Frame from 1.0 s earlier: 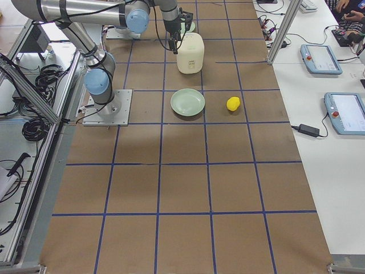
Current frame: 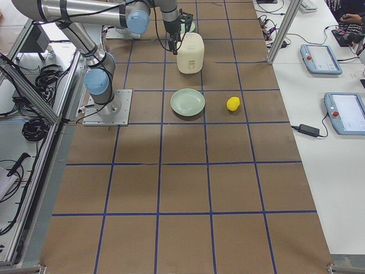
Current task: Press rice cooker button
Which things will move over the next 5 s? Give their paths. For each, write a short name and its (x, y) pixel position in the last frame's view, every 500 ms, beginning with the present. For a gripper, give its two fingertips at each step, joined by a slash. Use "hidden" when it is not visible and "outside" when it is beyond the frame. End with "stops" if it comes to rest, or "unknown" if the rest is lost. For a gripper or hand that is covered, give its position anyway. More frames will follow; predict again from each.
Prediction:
robot gripper: (175, 54)/(176, 54) (177, 52)/(178, 52) (179, 50)/(181, 50) (183, 46)/(184, 46) (186, 42)/(188, 42) (189, 44)/(191, 44) (190, 46)/(192, 46) (190, 47)/(192, 47) (190, 48)/(192, 48) (191, 48)/(192, 48) (194, 39)/(196, 39)

